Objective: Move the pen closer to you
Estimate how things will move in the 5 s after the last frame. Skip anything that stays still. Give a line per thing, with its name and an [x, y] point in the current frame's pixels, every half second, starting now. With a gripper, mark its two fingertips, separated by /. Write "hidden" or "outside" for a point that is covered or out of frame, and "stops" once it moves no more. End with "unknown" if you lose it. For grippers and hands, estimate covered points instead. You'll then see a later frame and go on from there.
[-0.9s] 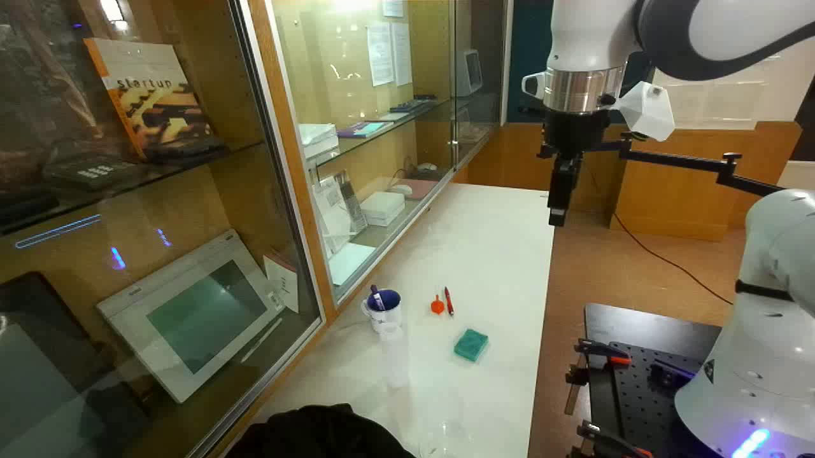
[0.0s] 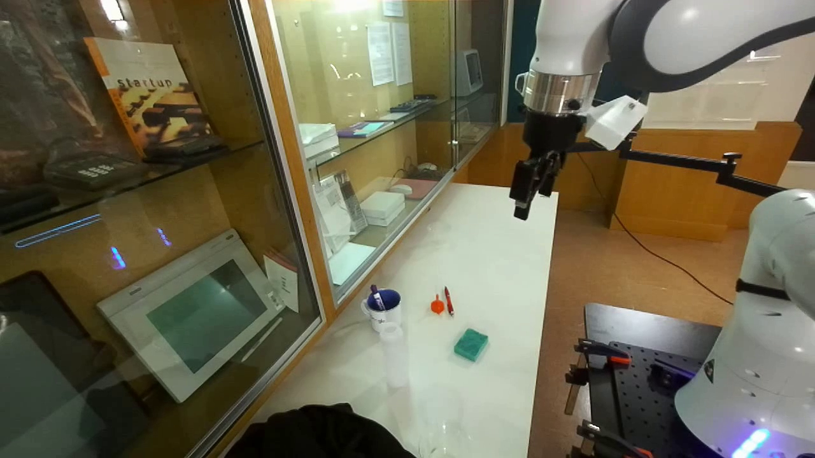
gripper: [541, 195]/[520, 217] [505, 213]/[473, 222] [497, 231]/[464, 232] [495, 231]/[462, 231] [477, 255]/[445, 252] [469, 278]/[440, 275] [467, 285]/[440, 283] [459, 292]/[432, 287] [457, 298]/[434, 294] [450, 298]/[441, 296] [447, 295]/[442, 295]

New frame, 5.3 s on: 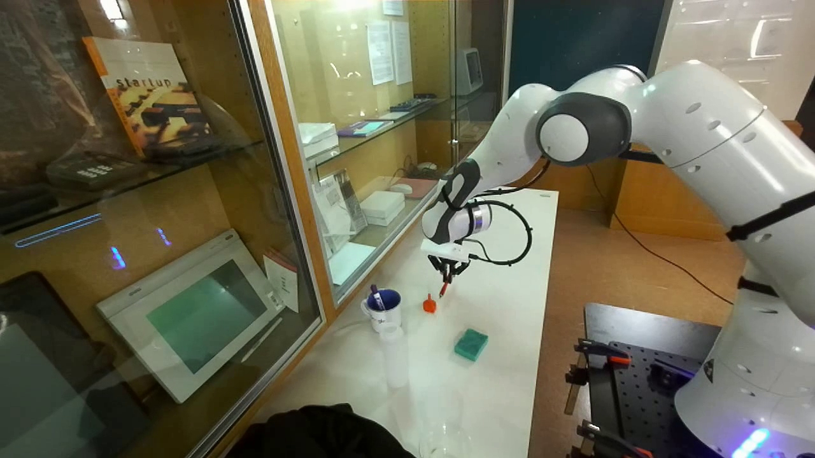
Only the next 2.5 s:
red pen: [444, 286] [468, 283] [492, 279] stops
gripper: [450, 281]/[446, 280] [475, 261]/[472, 260] [503, 276]/[500, 274] [500, 283]/[495, 276] [499, 266]/[484, 252] [498, 241]/[473, 230]

